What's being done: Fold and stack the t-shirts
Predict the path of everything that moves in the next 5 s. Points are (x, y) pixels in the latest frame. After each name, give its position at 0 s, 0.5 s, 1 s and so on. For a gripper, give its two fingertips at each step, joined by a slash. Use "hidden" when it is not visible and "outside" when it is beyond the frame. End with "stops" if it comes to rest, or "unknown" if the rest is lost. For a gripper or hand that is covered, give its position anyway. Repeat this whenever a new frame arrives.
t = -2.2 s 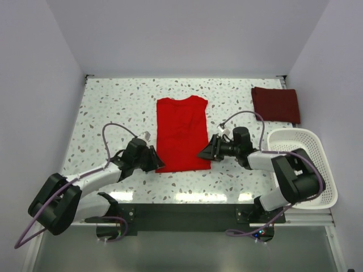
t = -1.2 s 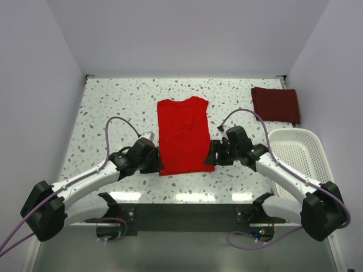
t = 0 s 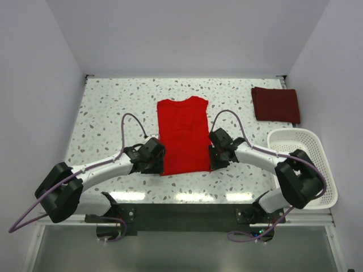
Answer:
bright red t-shirt: (184, 137) (184, 137) (184, 137) (184, 137) (184, 150) (184, 161) (184, 159) (181, 156) (179, 152) stops
robot's left gripper: (152, 171)/(162, 171) (152, 172)/(162, 172) (154, 173)/(163, 173) (158, 172)/(164, 172) (164, 178)/(164, 178) (164, 210)/(164, 210) (155, 158)/(155, 158) (152, 151)/(152, 151) (149, 149)/(149, 149) (143, 139)/(155, 136) (157, 141)/(160, 140)
robot's right gripper: (211, 169)/(214, 168) (211, 169)/(211, 169) (210, 169)/(210, 169) (210, 169)/(210, 169) (212, 176)/(212, 176) (222, 193)/(222, 193) (212, 143)/(212, 143) (203, 133)/(203, 133) (195, 131)/(197, 130) (193, 127)/(201, 126) (179, 130)/(184, 130)

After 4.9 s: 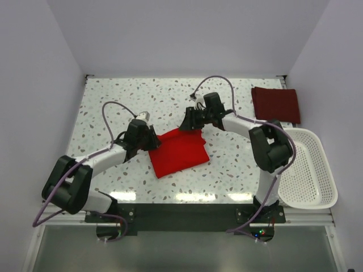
bright red t-shirt: (178, 152) (180, 146) (180, 145) (181, 145) (180, 146) (180, 146) (180, 146) stops
robot's left gripper: (157, 143)/(160, 143) (160, 133)/(165, 131) (159, 149)/(163, 148) (167, 151)/(171, 150) (164, 166)/(165, 165) (159, 129)/(161, 128) (155, 134)/(157, 132) (153, 120)/(161, 118) (201, 146)/(210, 154) (202, 157)/(207, 163) (202, 161)/(202, 161)
robot's right gripper: (179, 129)/(184, 129) (187, 121)/(191, 122) (195, 131)/(198, 133) (199, 134)/(201, 135) (203, 156)/(205, 158) (194, 117)/(196, 119) (192, 118)/(194, 121) (204, 113)/(211, 115) (227, 142)/(246, 146) (233, 149)/(251, 155) (225, 148)/(241, 154)

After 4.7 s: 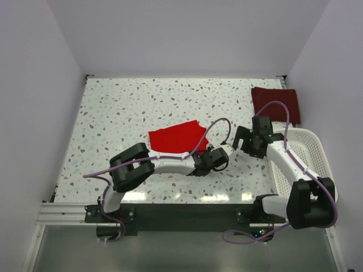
bright red t-shirt: (179, 146) (177, 144) (178, 144) (179, 145) (187, 142) (216, 124) (239, 110) (252, 101) (263, 98) (268, 101) (273, 102)
robot's left gripper: (204, 159)/(206, 162) (198, 162)/(198, 162) (200, 160)/(200, 160) (202, 159)/(203, 160) (180, 115)/(198, 124) (123, 135)/(142, 133) (123, 137)/(141, 135) (125, 138)/(143, 136) (126, 139)/(144, 137) (126, 140)/(144, 138) (126, 144)/(143, 141)
robot's right gripper: (232, 149)/(249, 154) (217, 146)/(230, 153) (194, 138)/(204, 145) (196, 147)/(197, 147) (205, 134)/(205, 134) (238, 112)/(238, 112) (253, 100)/(254, 100) (264, 82)/(265, 82) (277, 83)/(278, 82) (288, 89)/(289, 89) (292, 94)/(293, 94)

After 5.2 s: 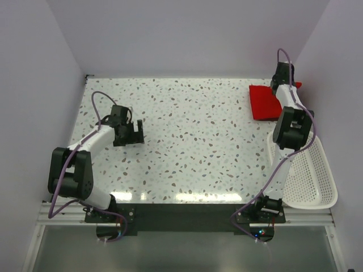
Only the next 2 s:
robot's left gripper: (126, 144)/(143, 142) (125, 144)/(143, 142) (119, 132)/(137, 129) (95, 125)/(116, 120) (83, 142)/(104, 134)
robot's right gripper: (294, 94)/(295, 94) (297, 95)/(312, 94) (298, 87)/(319, 96) (281, 115)/(304, 125) (282, 146)/(306, 154)

